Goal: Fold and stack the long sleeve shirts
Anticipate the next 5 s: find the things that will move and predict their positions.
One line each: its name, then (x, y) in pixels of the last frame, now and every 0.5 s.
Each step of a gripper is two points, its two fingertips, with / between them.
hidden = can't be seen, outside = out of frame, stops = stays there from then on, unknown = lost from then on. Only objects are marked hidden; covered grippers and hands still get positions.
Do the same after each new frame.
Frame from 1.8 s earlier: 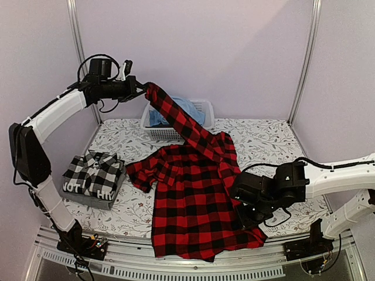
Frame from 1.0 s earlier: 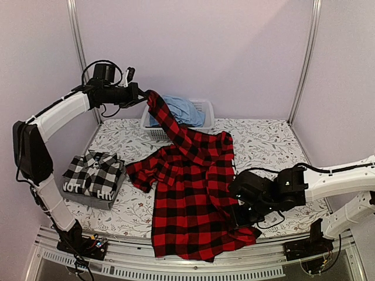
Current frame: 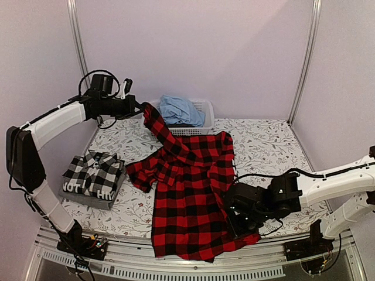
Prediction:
red and black plaid shirt: (190, 189) (190, 190) (191, 193) (191, 194) (191, 194) (189, 187) (184, 181) (180, 179) stops
robot's left gripper: (144, 110)/(144, 110) (142, 115)/(142, 115) (138, 125)/(140, 125) (159, 131)/(162, 131) (198, 180)/(199, 180) (191, 170)/(192, 170) (176, 160)/(177, 159) (174, 161)/(177, 161) (185, 156)/(190, 156) (203, 191)/(207, 191) (197, 187)/(201, 188)
robot's right gripper: (229, 231)/(229, 231) (229, 237)/(229, 237) (221, 230)/(237, 226) (239, 189)/(252, 191) (237, 192)/(237, 192) (231, 177)/(242, 180) (239, 200)/(243, 201) (217, 212)/(220, 212) (216, 209)/(223, 209) (228, 196)/(240, 197) (230, 205)/(236, 206)

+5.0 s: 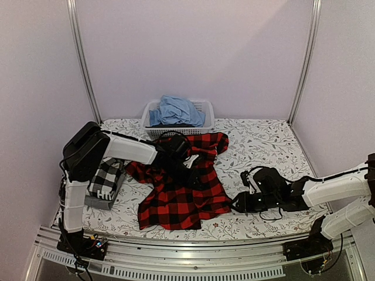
red and black plaid shirt: (179, 179) (179, 179) (179, 179) (179, 179) (180, 180) (180, 180) (180, 180) (180, 180) (180, 180) (181, 183) (187, 194)
robot's left gripper: (197, 187)/(201, 187) (197, 187)/(201, 187) (196, 187)/(200, 187) (212, 172)/(215, 172) (217, 181)/(220, 181) (216, 180)/(219, 180) (216, 180)/(219, 180) (216, 181)/(220, 181) (211, 168)/(215, 168) (184, 191)/(189, 192) (179, 216)/(183, 218)
robot's right gripper: (229, 205)/(235, 206) (226, 201)/(234, 201) (217, 188)/(227, 190) (218, 195)/(227, 196) (223, 204)/(227, 204) (235, 216)/(244, 216) (221, 195)/(228, 195) (234, 227)/(240, 225) (224, 200)/(235, 199) (231, 215)/(231, 215) (238, 241)/(242, 241)

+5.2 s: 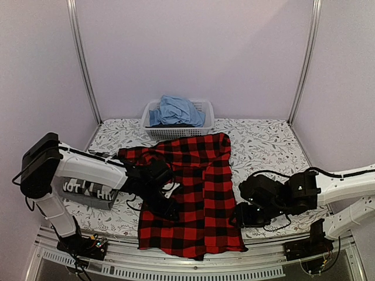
red and black plaid shirt: (187, 194) (187, 194) (187, 194) (190, 192) (192, 191) (192, 191) (193, 190) (195, 189) (197, 194) (198, 198) (199, 200)
robot's left gripper: (174, 218)/(179, 220) (141, 166)/(147, 165) (128, 167)/(134, 165) (121, 146)/(127, 144) (122, 156)/(128, 154) (129, 155)/(129, 155) (129, 131)/(129, 131) (155, 113)/(155, 113) (175, 112)/(175, 112) (220, 145)/(220, 145) (237, 202)/(237, 202)
robot's right gripper: (230, 222)/(241, 222) (220, 144)/(227, 147) (210, 152)/(215, 154) (216, 159)/(221, 160) (224, 154)/(228, 157) (222, 148)/(231, 150) (213, 190)/(224, 188) (226, 232)/(238, 229) (233, 246)/(245, 244) (253, 177)/(266, 184) (253, 170)/(265, 175)

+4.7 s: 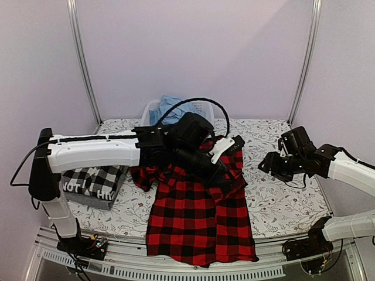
red and black plaid shirt: (199, 199) (199, 200) (199, 200) (199, 200) (199, 200) (199, 199) (212, 191) (217, 189) (217, 190) (218, 191) (220, 190)
robot's left gripper: (234, 182)/(234, 182) (244, 209)/(244, 209) (240, 220)/(245, 229) (207, 174)/(217, 179) (188, 167)/(198, 169) (184, 172)/(193, 174) (182, 194)/(190, 196) (195, 212)/(202, 215) (181, 206)/(190, 208) (153, 174)/(163, 173) (149, 169)/(157, 168)
robot's right gripper: (258, 167)/(270, 173) (252, 169)/(264, 174) (251, 170)/(263, 174) (239, 159)/(251, 163) (236, 156)/(244, 160) (237, 154)/(239, 155) (255, 147)/(258, 148) (248, 140)/(258, 143) (230, 182)/(241, 183) (237, 197)/(248, 198) (241, 193)/(252, 195)

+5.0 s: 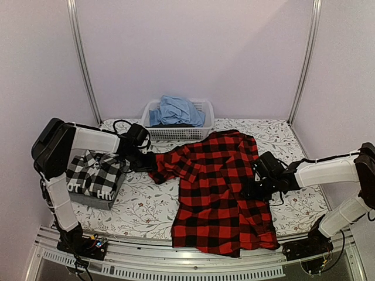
robot's left gripper: (148, 170)/(157, 169) (152, 163)/(155, 162) (148, 149)/(157, 148) (179, 163)/(188, 164) (189, 174)/(198, 176) (190, 175)/(192, 176) (188, 174)/(197, 178) (188, 174)/(197, 178) (188, 173)/(189, 173) (186, 160)/(186, 160) (187, 163)/(187, 163)
robot's right gripper: (241, 193)/(252, 196) (240, 188)/(252, 189) (228, 164)/(242, 166) (235, 145)/(249, 149) (232, 144)/(246, 147) (229, 149)/(244, 151) (227, 149)/(242, 152) (226, 150)/(241, 153) (224, 151)/(239, 153) (211, 151)/(226, 155) (194, 146)/(208, 151)

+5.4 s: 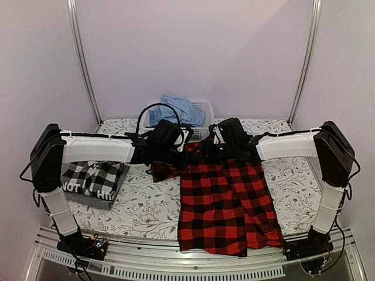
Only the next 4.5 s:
red and black plaid shirt: (223, 190) (223, 190) (223, 189) (223, 187) (223, 186) (223, 185) (224, 184) (225, 182) (228, 179) (235, 173)
robot's left gripper: (190, 161)/(191, 161) (193, 162)/(193, 162) (183, 166)/(190, 168) (167, 224)/(174, 225) (181, 246)/(188, 247) (183, 248)/(187, 248) (184, 247)/(189, 248) (180, 247)/(180, 247) (180, 250)/(180, 250) (227, 241)/(227, 241)
robot's right gripper: (192, 153)/(202, 158) (193, 154)/(193, 154) (196, 138)/(196, 138) (200, 125)/(200, 125) (205, 120)/(205, 120) (208, 114)/(208, 114) (210, 112)/(210, 112) (214, 103)/(214, 103) (221, 87)/(221, 87) (245, 79)/(245, 79)

